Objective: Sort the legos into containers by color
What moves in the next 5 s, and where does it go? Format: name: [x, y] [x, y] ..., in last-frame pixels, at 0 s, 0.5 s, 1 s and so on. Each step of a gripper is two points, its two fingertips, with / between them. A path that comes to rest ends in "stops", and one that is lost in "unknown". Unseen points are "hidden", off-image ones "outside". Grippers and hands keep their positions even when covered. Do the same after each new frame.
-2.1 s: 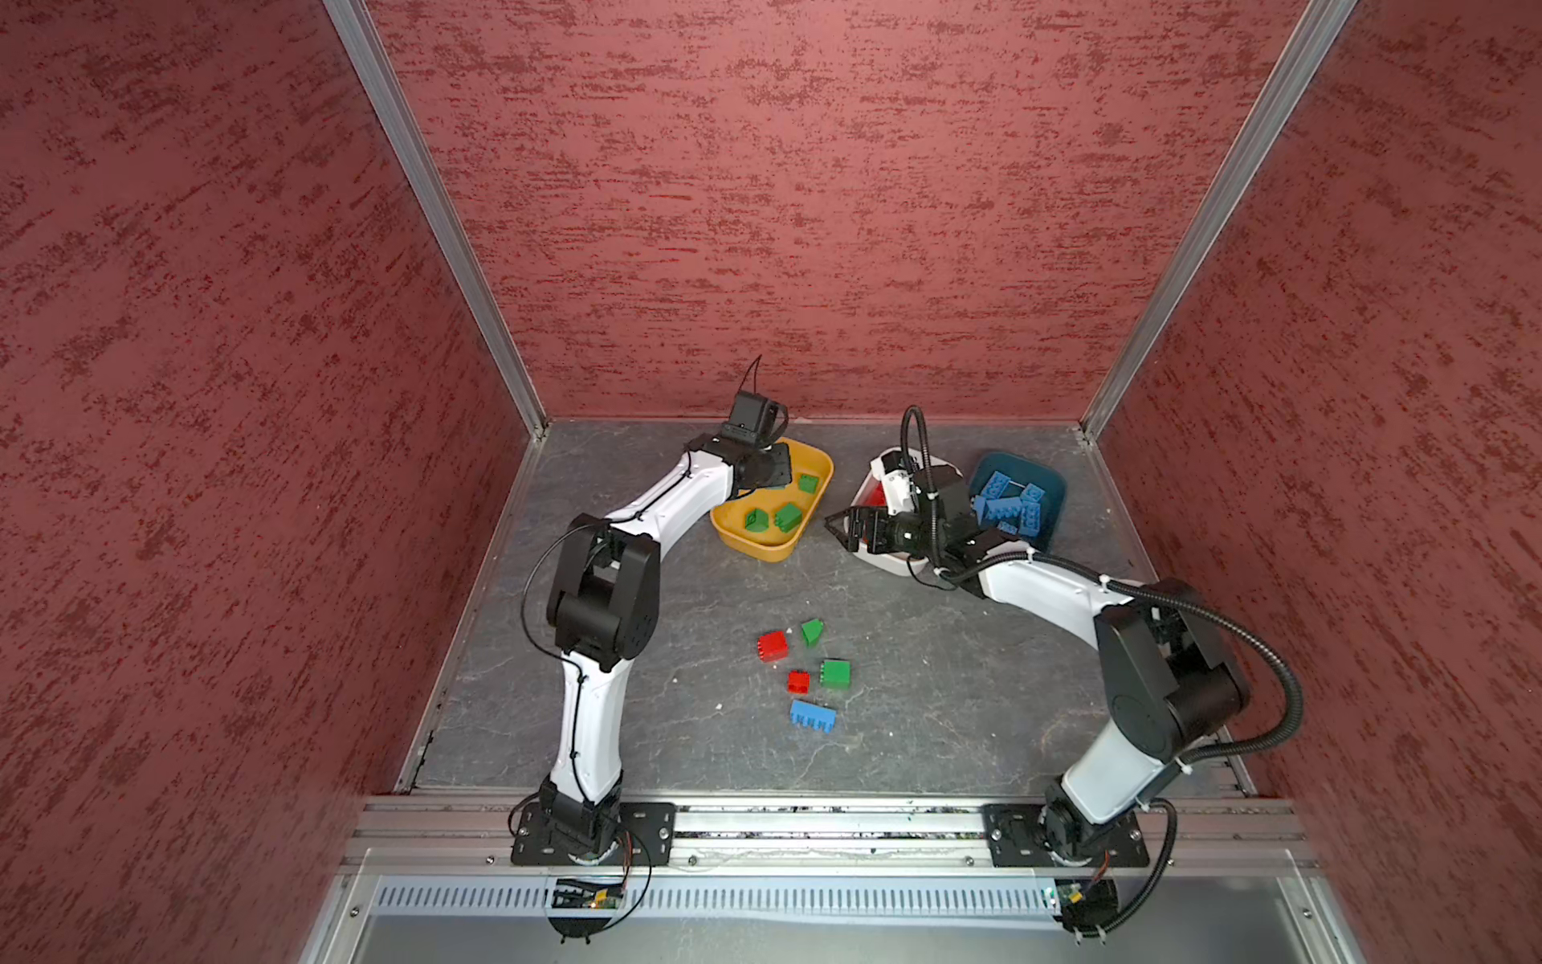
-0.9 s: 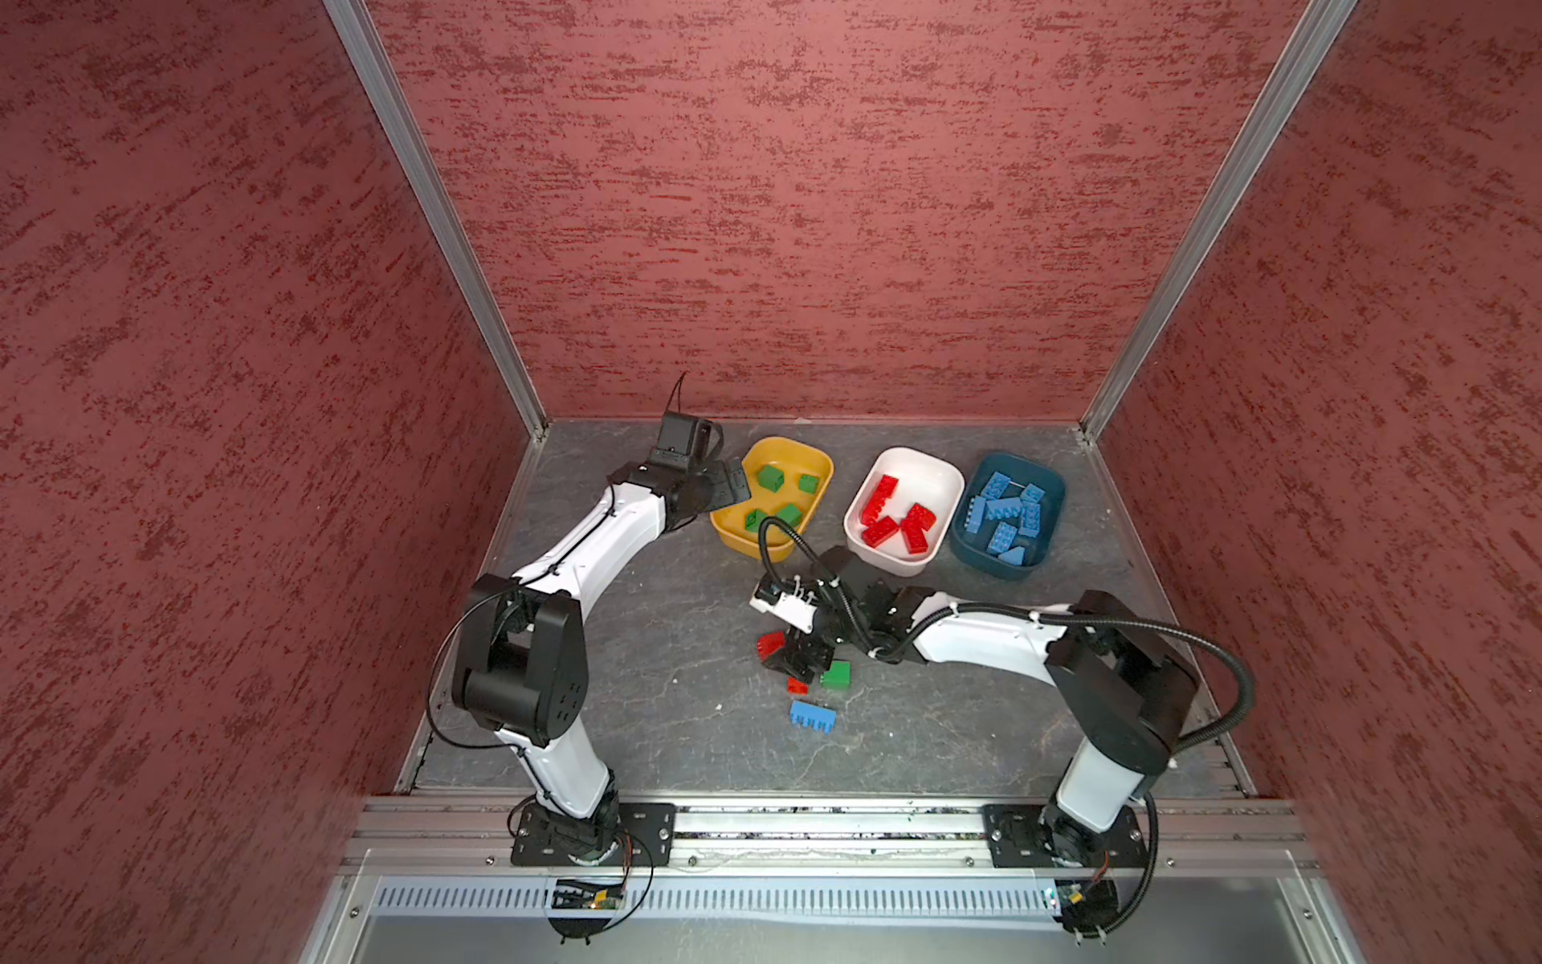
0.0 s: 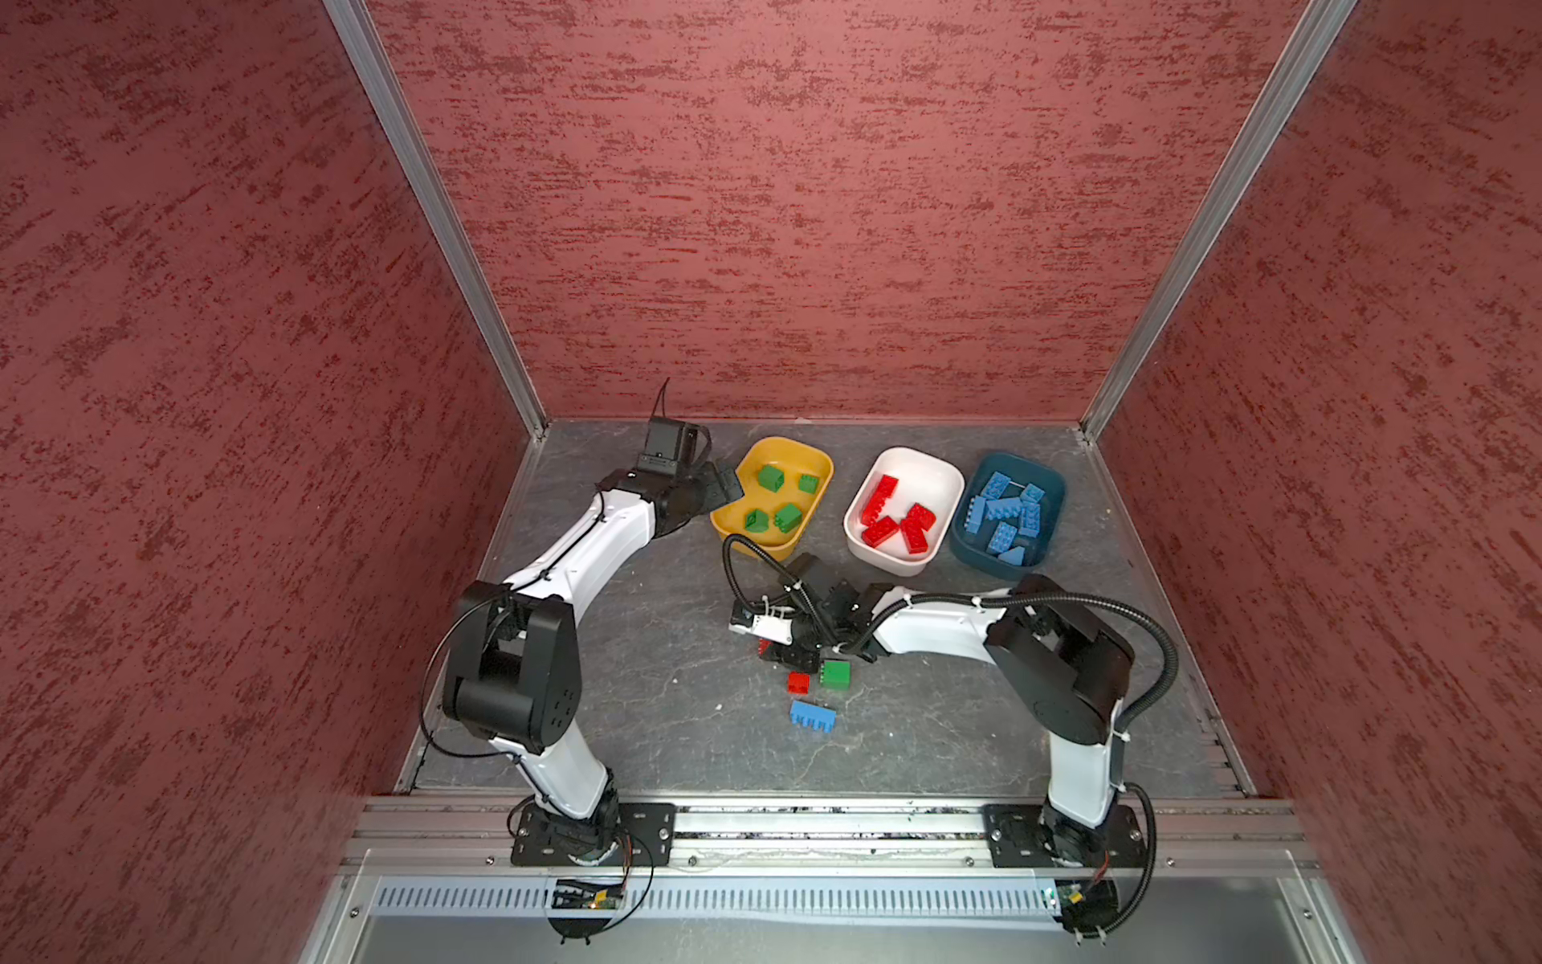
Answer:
larger red lego brick: [771, 643] [805, 566] hidden hidden hidden hidden hidden hidden hidden hidden [925, 482]
small green lego brick: hidden [812, 631] [812, 631] [812, 631] hidden hidden hidden hidden hidden [802, 499] hidden
robot's left gripper: [686, 506]/[736, 483] [690, 505]/[739, 482] [727, 518]/[779, 507] [768, 563]/[820, 579] [790, 600]/[826, 619] [801, 624]/[825, 643] [800, 621]/[814, 632] [780, 516]/[797, 520] [769, 474]/[784, 472] [767, 466]/[800, 460] [796, 492]/[851, 505]
robot's right gripper: [764, 658]/[766, 638] [797, 580]/[805, 563] [902, 495]/[918, 493] [907, 467]/[927, 465] [899, 458]/[952, 456] [908, 452]/[962, 454] [905, 454]/[958, 456] [892, 463]/[944, 462] [894, 465]/[947, 465] [896, 465]/[948, 466] [908, 479]/[961, 487]

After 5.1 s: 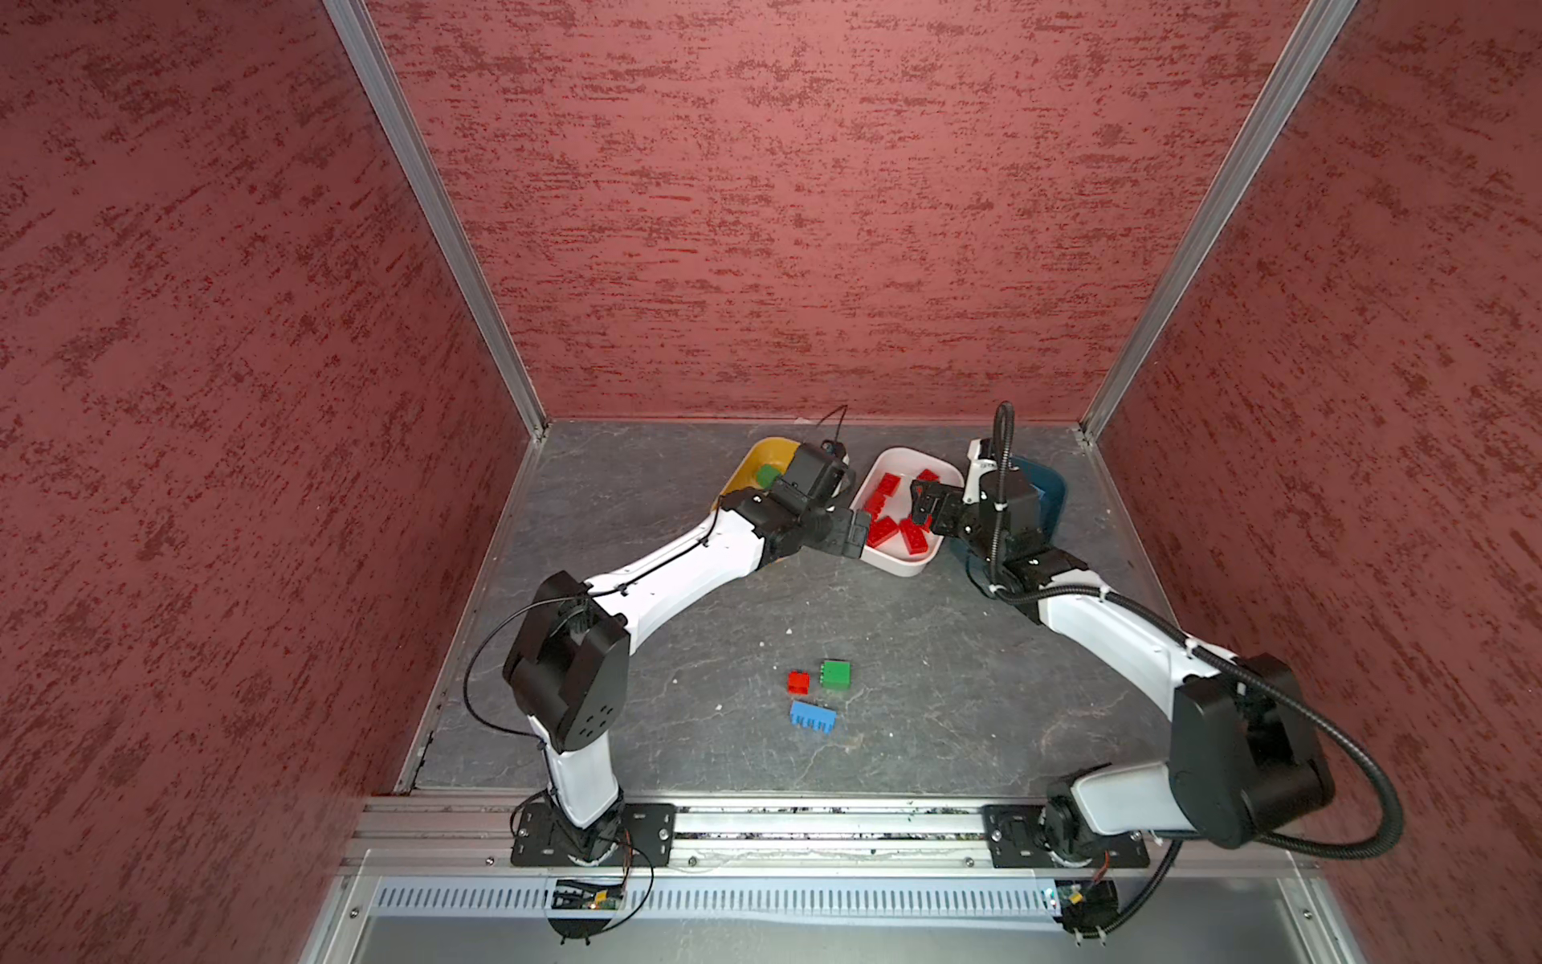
larger green lego brick: [834, 672] [834, 672] [834, 672] [834, 672] [834, 672] hidden hidden hidden [757, 489] stops
robot's left gripper: [807, 513]/[862, 529] [809, 626]/[859, 637] [815, 671]/[851, 682] [818, 675]/[847, 684] [812, 623]/[838, 627] [755, 495]/[780, 490] [750, 469]/[773, 465] [740, 464]/[781, 453] [702, 474]/[754, 455] [673, 499]/[724, 474] [675, 499]/[726, 474]
robot's right gripper: [913, 484]/[965, 494] [929, 507]/[980, 522] [932, 506]/[983, 522] [932, 506]/[983, 522] [905, 518]/[954, 524] [853, 544]/[901, 530] [822, 582]/[865, 554] [796, 630]/[823, 590] [787, 683]/[797, 642] [791, 693]/[794, 668] [791, 687]/[792, 673]

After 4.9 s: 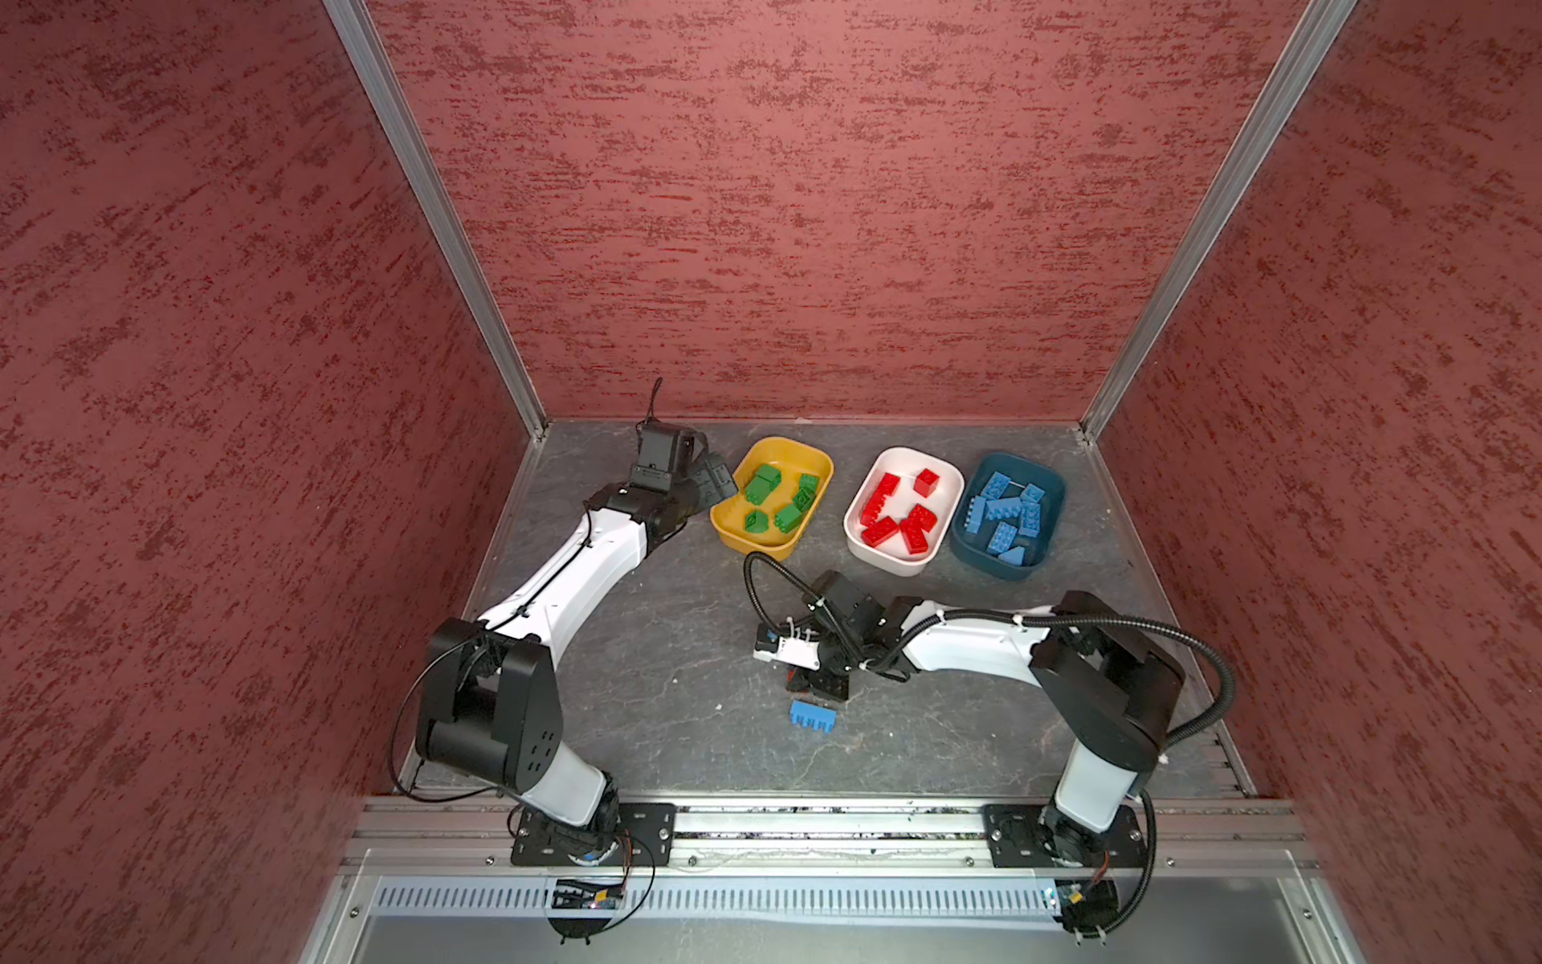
small red lego brick: [798, 682] [848, 557] hidden hidden hidden [908, 499] stops
long blue lego brick: [812, 713] [812, 713] [812, 713] [812, 713] [812, 713] [812, 713] [812, 713] [812, 713] [820, 684] [922, 552] [976, 522]
robot's left gripper: [674, 499]/[725, 474] [694, 489]/[745, 467] [770, 489]/[821, 490] [791, 493]/[839, 503] [764, 491]/[816, 495] [680, 509]/[731, 490] [670, 526]/[720, 503] [659, 537]/[708, 512] [668, 538]/[719, 516] [734, 518]/[787, 512] [727, 506]/[781, 499]
robot's right gripper: [790, 690]/[791, 676] [838, 558]/[846, 547] [905, 483]/[917, 482] [897, 478]/[921, 475] [858, 515]/[892, 500] [807, 659]/[821, 613] [802, 729]/[805, 671] [815, 742]/[814, 701] [815, 708]/[816, 693] [897, 551]/[907, 547] [998, 512]/[1010, 517]

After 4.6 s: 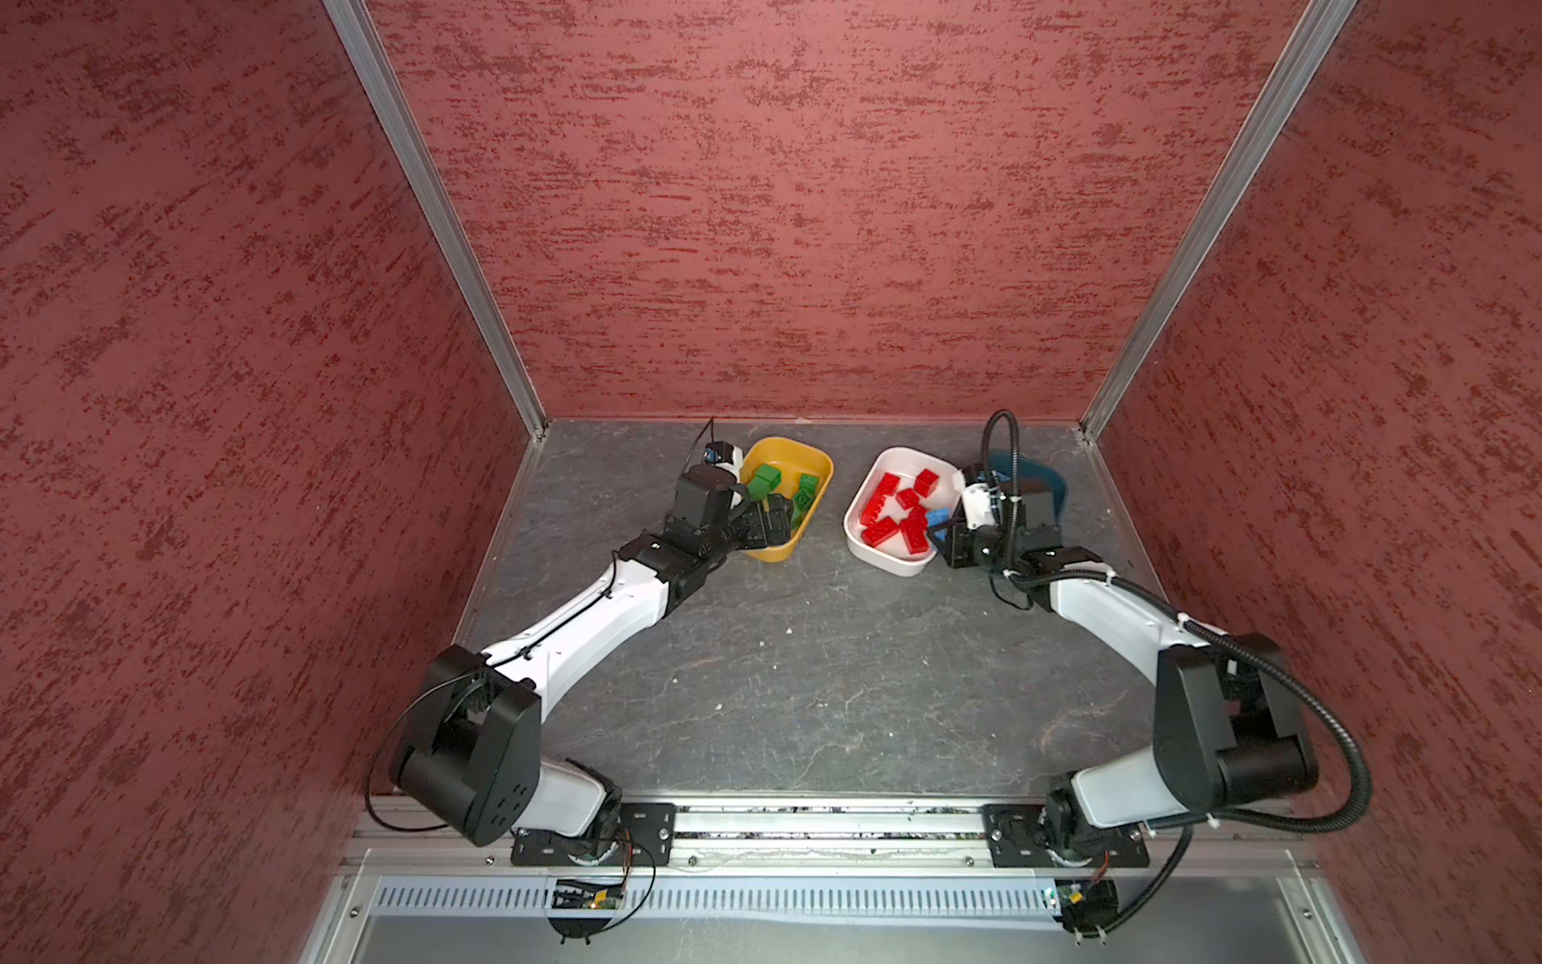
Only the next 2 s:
long blue lego brick: [947, 521] [983, 522] [1019, 523] stops
robot's left gripper: [737, 510]/[791, 506] [721, 505]/[775, 497] [692, 510]/[745, 496] [567, 549]/[625, 521] [561, 587]/[615, 562]
robot's right gripper: [927, 533]/[938, 531] [1005, 511]/[1017, 516] [1013, 516]/[1043, 529] [1048, 507]/[1102, 538] [1036, 554]/[1093, 577]

